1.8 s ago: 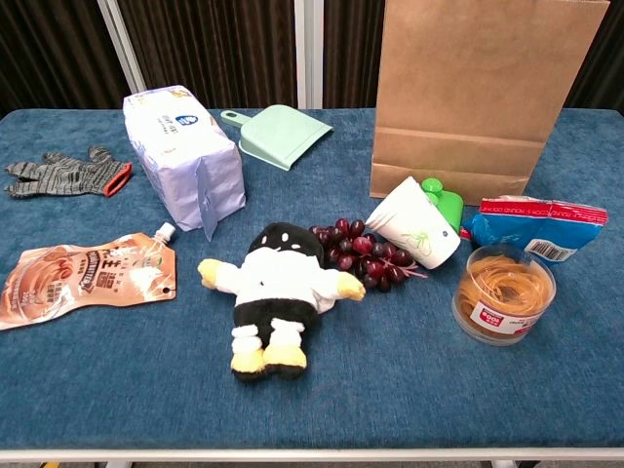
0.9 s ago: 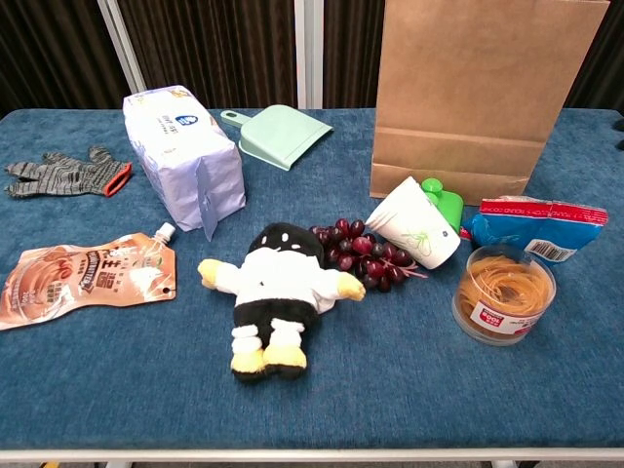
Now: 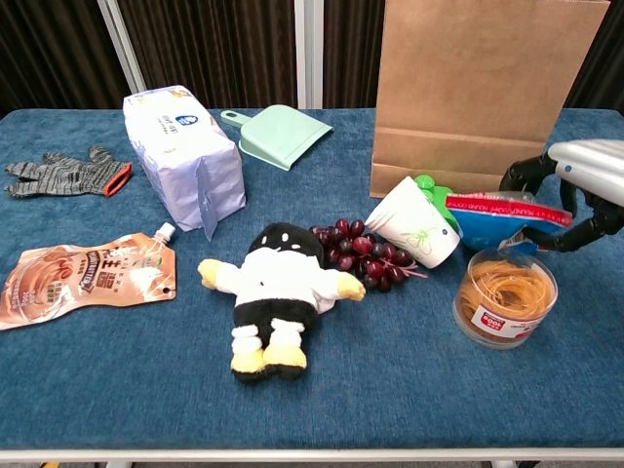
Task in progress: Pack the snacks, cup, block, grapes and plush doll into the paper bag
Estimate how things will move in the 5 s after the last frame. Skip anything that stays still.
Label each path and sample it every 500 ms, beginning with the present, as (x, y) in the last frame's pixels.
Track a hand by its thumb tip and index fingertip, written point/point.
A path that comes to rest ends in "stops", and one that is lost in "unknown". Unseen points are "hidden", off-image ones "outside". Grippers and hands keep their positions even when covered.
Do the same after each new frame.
clear tub of rubber bands: (504, 297) (504, 297) (504, 297) (504, 297) (504, 297) (504, 297) (504, 297) (504, 297) (504, 297) (506, 270) (515, 154)
five-fingered robot hand: (525, 232)/(507, 198) outside outside outside outside outside outside (622, 127)/(538, 77) (580, 243)/(486, 174) (544, 308)/(450, 224) (542, 188)/(474, 104)

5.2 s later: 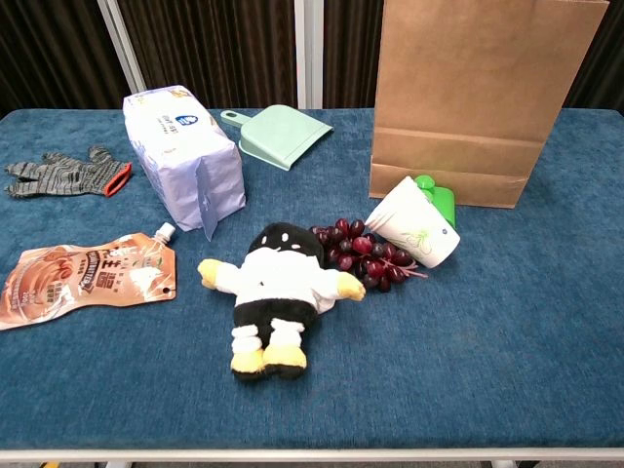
white paper cup: (413, 223) (413, 223) (413, 223) (413, 223) (413, 223) (413, 223) (413, 223) (413, 223) (413, 223) (415, 220) (423, 131)
five-fingered robot hand: outside outside outside (529, 3)/(483, 0) outside outside (520, 132)/(456, 84) (480, 179)/(417, 129) (425, 217)/(371, 172) (427, 217)/(406, 194) (430, 166)/(436, 141)

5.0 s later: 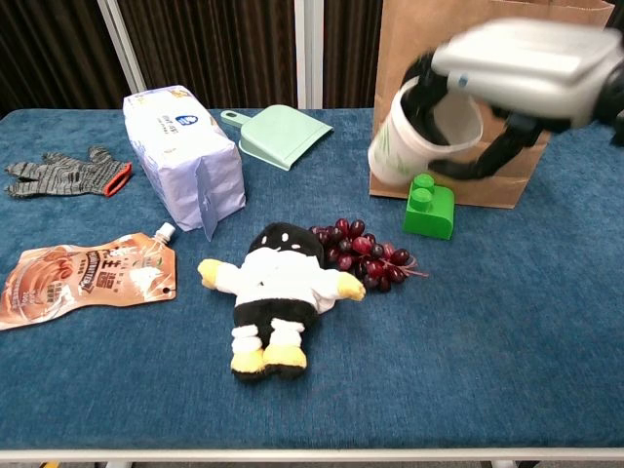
white paper cup: (423, 131) hidden hidden (528, 3) hidden hidden hidden hidden hidden hidden hidden
green toy block: (430, 208) (430, 208) (430, 208) (430, 208) (430, 208) (430, 208) (430, 208) (430, 208) (442, 217) (447, 218) (446, 212)
five-fingered robot hand: (430, 166)/(436, 141) outside outside outside outside (487, 171)/(388, 52) (465, 204)/(390, 132) (443, 226)/(379, 171) (453, 246)/(387, 191) (491, 243)/(419, 170) (472, 239)/(406, 169)

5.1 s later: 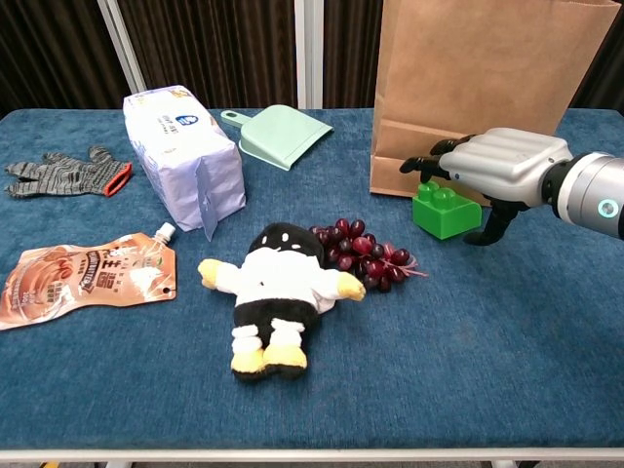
green toy block: (446, 211) (446, 213) (452, 222) (450, 225) (442, 219) hidden hidden (538, 1) hidden hidden hidden
five-fingered robot hand: (465, 239)/(401, 170) (461, 239)/(397, 168) (462, 245)/(407, 186) (456, 246)/(413, 206) (448, 242)/(410, 207) outside outside outside outside (421, 97)/(354, 10) (406, 245)/(333, 159)

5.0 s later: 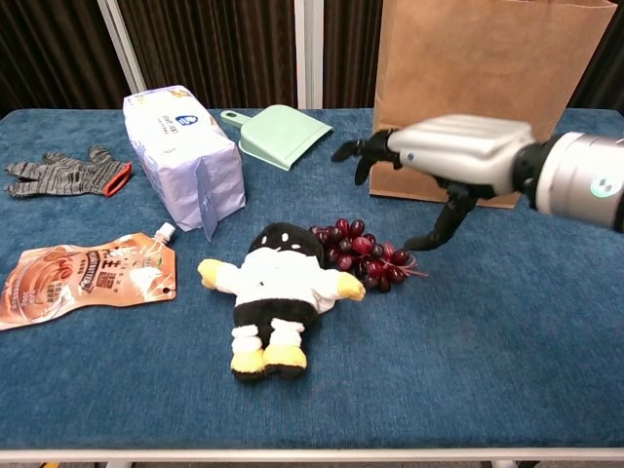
bunch of purple grapes: (363, 254) (363, 254) (378, 250) (408, 228) (405, 164) hidden hidden hidden hidden hidden hidden
five-fingered robot hand: (406, 245)/(333, 159) (373, 288)/(312, 209) (359, 269)/(331, 238) (375, 229)/(361, 217) (376, 158)/(357, 141) outside outside outside outside (409, 181)/(290, 21) (362, 320)/(245, 238)

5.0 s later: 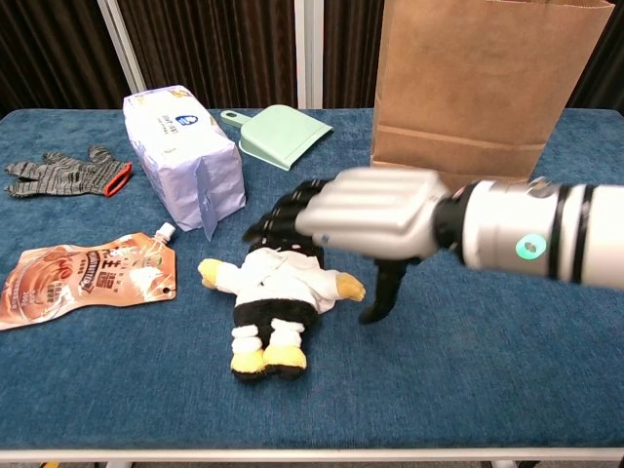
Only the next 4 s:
black and white plush doll: (279, 297) (277, 292) (257, 110) hidden hidden hidden (501, 20) stops
five-fingered robot hand: (362, 320)/(245, 238) (321, 315)/(243, 273) (294, 149)/(216, 70) outside outside outside outside outside outside

